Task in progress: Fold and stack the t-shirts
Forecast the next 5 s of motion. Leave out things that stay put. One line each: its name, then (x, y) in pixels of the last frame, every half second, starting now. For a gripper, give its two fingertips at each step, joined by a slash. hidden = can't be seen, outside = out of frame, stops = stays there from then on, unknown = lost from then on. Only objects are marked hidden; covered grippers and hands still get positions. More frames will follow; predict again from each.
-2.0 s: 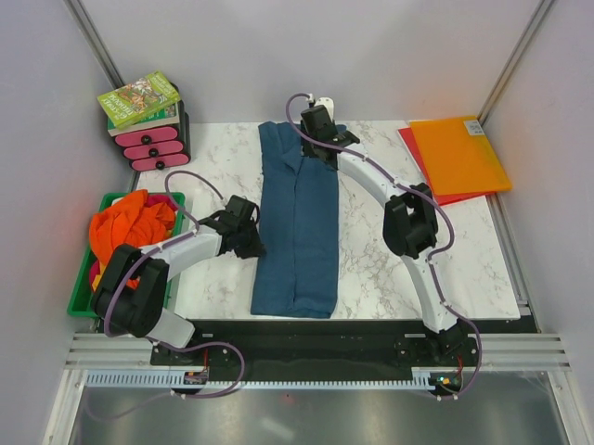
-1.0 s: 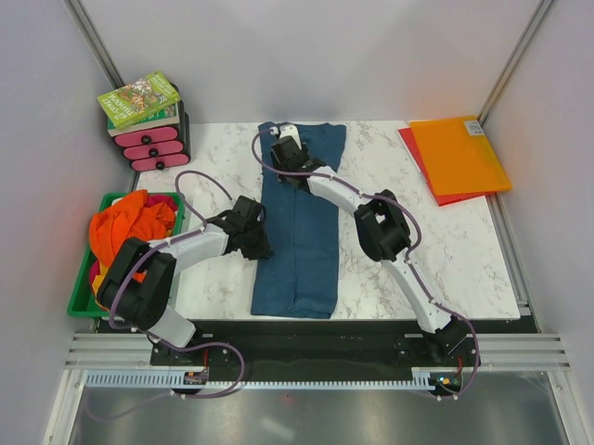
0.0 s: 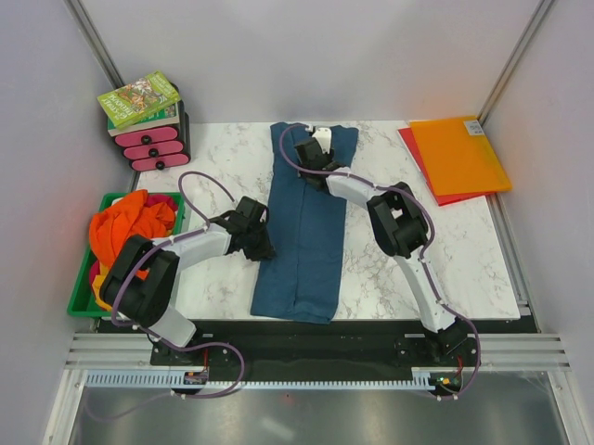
blue t-shirt: (305, 222) (305, 222) (305, 222) (305, 222) (307, 221) (311, 215) (314, 216) (314, 216) (315, 215) stops
robot's left gripper: (271, 257)/(275, 256) (271, 257)/(275, 256) (272, 257)/(275, 256) (272, 257)/(276, 255) (274, 257)/(278, 256) (283, 248)/(286, 247) (268, 234)/(277, 230) (266, 269)/(272, 268) (263, 281)/(269, 279) (262, 282)/(271, 281) (260, 302)/(268, 301)
robot's right gripper: (307, 169)/(323, 170) (315, 164)/(318, 164) (321, 162)/(339, 168) (302, 135)/(302, 135) (312, 173)/(312, 173) (312, 162)/(314, 162) (316, 156)/(339, 163) (335, 249)/(335, 249) (338, 257)/(338, 257) (341, 248)/(345, 249) (329, 255)/(341, 256)

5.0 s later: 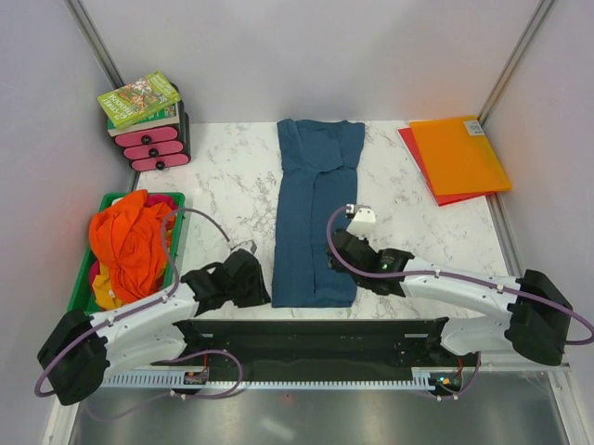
blue t-shirt: (317, 212) (317, 212) (317, 212) (317, 212) (317, 212) (317, 212) (318, 213) (319, 214) (319, 214) (320, 199) (320, 190)
robot's left gripper: (261, 299)/(269, 298) (260, 305)/(269, 304) (268, 296)/(277, 295) (270, 300)/(277, 299) (274, 303)/(274, 303) (274, 303)/(274, 303) (274, 303)/(274, 303) (274, 303)/(274, 303) (274, 293)/(274, 293) (285, 267)/(285, 267) (282, 220)/(282, 220)
robot's right gripper: (329, 253)/(341, 254) (333, 274)/(344, 274) (334, 276)/(346, 276) (338, 281)/(350, 281) (338, 289)/(355, 290) (349, 298)/(367, 300) (352, 299)/(367, 302) (358, 303)/(358, 303) (353, 302)/(353, 302) (356, 271)/(356, 271) (360, 225)/(360, 225)

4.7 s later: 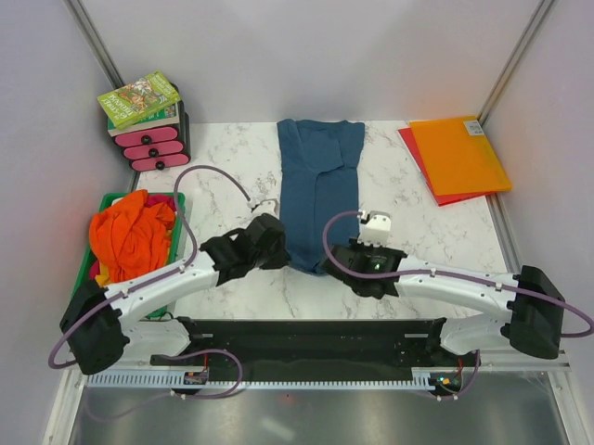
blue t-shirt: (320, 195) (320, 188) (320, 182) (320, 181) (320, 181) (320, 181) (320, 194) (317, 221) stops
robot's left gripper: (287, 256)/(287, 256) (283, 211)/(283, 211) (284, 195)/(284, 195) (290, 187)/(290, 187) (285, 188)/(294, 186) (293, 209)/(296, 209) (291, 242)/(292, 242) (277, 270)/(283, 269) (280, 256)/(286, 256) (280, 260)/(285, 260) (280, 265)/(284, 265)
robot's right gripper: (361, 257)/(361, 257) (356, 218)/(356, 218) (349, 197)/(349, 197) (353, 195)/(353, 195) (346, 195)/(362, 198) (341, 211)/(341, 211) (336, 235)/(336, 235) (334, 265)/(341, 266) (322, 246)/(322, 246) (315, 238)/(315, 238) (328, 219)/(328, 219)

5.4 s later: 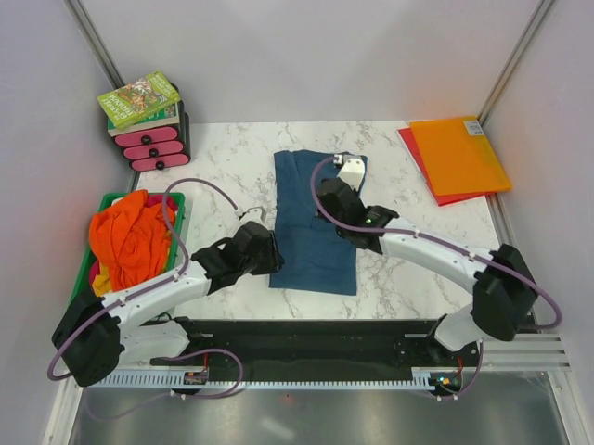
blue t-shirt: (317, 222) (317, 222) (317, 222) (317, 222) (317, 223) (315, 240) (314, 239) (318, 215) (317, 209) (316, 204) (316, 201)
robot's left gripper: (272, 262)/(283, 261) (265, 280)/(277, 278) (276, 280)/(276, 280) (276, 280)/(276, 280) (275, 282)/(275, 282) (273, 297)/(273, 297) (270, 288)/(270, 288) (283, 224)/(283, 224) (281, 180)/(281, 180) (282, 171)/(282, 171) (277, 166)/(282, 165)
robot's right gripper: (320, 203)/(337, 204) (346, 261)/(362, 262) (350, 270)/(366, 272) (349, 284)/(365, 285) (352, 288)/(352, 288) (354, 312)/(354, 312) (349, 294)/(349, 294) (373, 224)/(373, 224) (356, 178)/(356, 178) (353, 169)/(353, 169) (348, 169)/(349, 169)

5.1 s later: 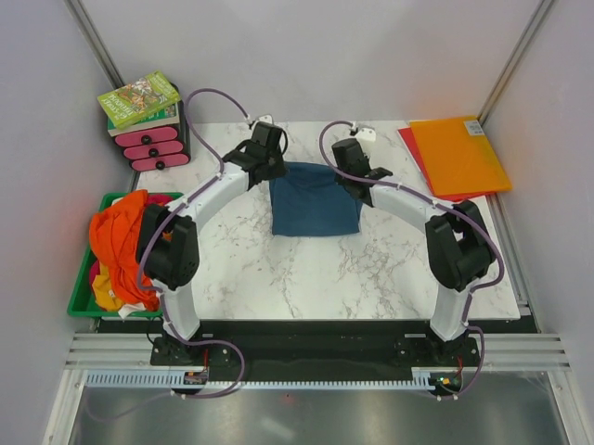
blue t-shirt: (316, 200) (316, 205) (314, 230) stops
robot's left gripper: (281, 171)/(283, 171) (292, 225)/(292, 225) (284, 249)/(285, 249) (288, 233)/(290, 233) (288, 243)/(289, 243) (289, 246)/(289, 246) (285, 238)/(292, 237) (256, 244)/(280, 243) (246, 254)/(271, 253) stops
robot's right gripper: (347, 173)/(347, 173) (338, 214)/(338, 214) (337, 241)/(337, 241) (318, 208)/(318, 208) (318, 196)/(318, 196) (321, 198)/(321, 198) (319, 173)/(327, 173) (342, 208)/(376, 205) (361, 245)/(395, 242) (353, 255)/(386, 249) (375, 208)/(411, 210)

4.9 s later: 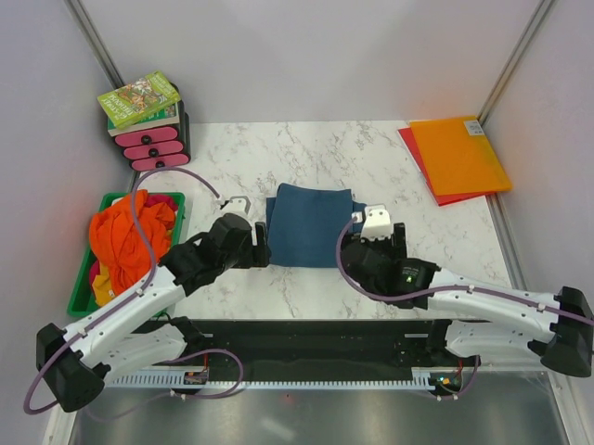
robot's left gripper: (244, 252)/(270, 252) (251, 257)/(275, 258) (257, 258)/(280, 259) (265, 263)/(287, 263) (262, 263)/(284, 262) (267, 259)/(289, 260) (279, 241)/(302, 241) (269, 221)/(293, 217) (269, 230)/(290, 227) (270, 238)/(290, 235) (270, 240)/(290, 237)
robot's right gripper: (353, 242)/(388, 237) (409, 204)/(441, 212) (418, 209)/(448, 219) (414, 216)/(444, 221) (403, 209)/(433, 211) (402, 210)/(432, 211) (401, 211)/(430, 211) (387, 171)/(414, 158) (373, 225)/(396, 215) (369, 219)/(392, 211) (364, 202)/(390, 191)

